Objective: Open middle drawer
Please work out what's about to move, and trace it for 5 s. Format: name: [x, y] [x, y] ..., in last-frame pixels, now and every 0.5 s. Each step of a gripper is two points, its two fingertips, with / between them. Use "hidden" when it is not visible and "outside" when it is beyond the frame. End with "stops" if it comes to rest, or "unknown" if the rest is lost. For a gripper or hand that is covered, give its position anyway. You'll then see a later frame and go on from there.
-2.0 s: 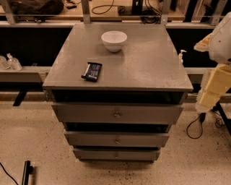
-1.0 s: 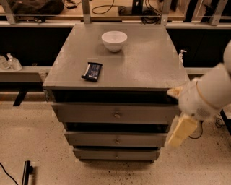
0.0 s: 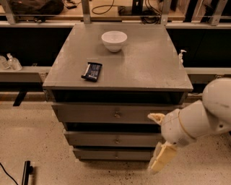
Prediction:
robot gripper: [148, 116]/[151, 172] [147, 127]/[149, 182] [144, 132]/[145, 184] [140, 136]/[141, 182] [138, 139]/[138, 183] [137, 140]/[135, 184] [136, 137]/[132, 179] [138, 135]/[136, 175] [142, 135]/[142, 172] [146, 132]/[146, 170] [148, 129]/[147, 167]

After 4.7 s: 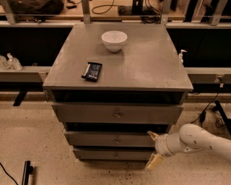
robot gripper: [148, 132]/[147, 169] [149, 128]/[147, 165] [149, 125]/[147, 161] [149, 125]/[147, 161] [149, 126]/[148, 162] [149, 128]/[148, 161] [148, 130]/[147, 160] [148, 131]/[148, 162] [147, 141]/[151, 168] [145, 134]/[152, 170] [145, 130]/[151, 167]

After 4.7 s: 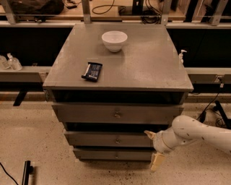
robot gripper: [144, 132]/[152, 171] [145, 130]/[150, 166] [145, 128]/[148, 161] [146, 128]/[146, 154] [146, 130]/[146, 146] [146, 133]/[146, 147] [146, 135]/[147, 150] [146, 133]/[148, 156] [148, 125]/[150, 160] [148, 126]/[150, 161] [145, 132]/[147, 160]

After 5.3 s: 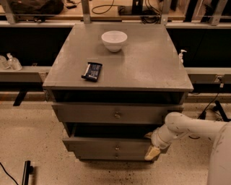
gray drawer with round knob: [117, 140] [117, 141] [117, 143] [117, 146] [117, 147] stops
robot gripper: [144, 136]/[146, 159] [143, 139]/[146, 165] [143, 146]/[146, 168] [144, 148]/[152, 170] [144, 140]/[152, 168] [141, 140]/[143, 151] [138, 144]/[138, 147] [135, 148]/[136, 149] [135, 148]/[135, 149] [135, 151]/[135, 153] [134, 155]/[135, 157]

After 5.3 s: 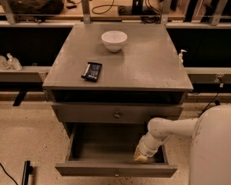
gray drawer with round knob: [117, 151] [117, 151] [117, 152] [117, 152] [117, 152] [117, 152] [117, 152] [117, 153] [117, 156] [117, 157] [117, 158]
robot gripper: [134, 158]/[135, 160] [133, 160]/[134, 162] [133, 162]/[134, 164] [128, 161]/[130, 163] [126, 157]/[127, 159] [125, 158]/[126, 160] [123, 161]/[124, 163] [122, 164]/[123, 165] [122, 169]/[124, 171] [123, 173]/[125, 174] [123, 175]/[125, 176]

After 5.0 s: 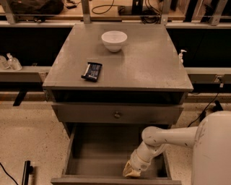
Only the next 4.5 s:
robot gripper: [123, 175]/[125, 176] [123, 175]/[125, 176] [123, 175]/[125, 176] [123, 175]/[125, 176] [123, 175]/[125, 176] [122, 170]/[125, 176] [122, 161]/[126, 178] [123, 171]/[126, 180] [124, 173]/[126, 176] [125, 171]/[126, 172]

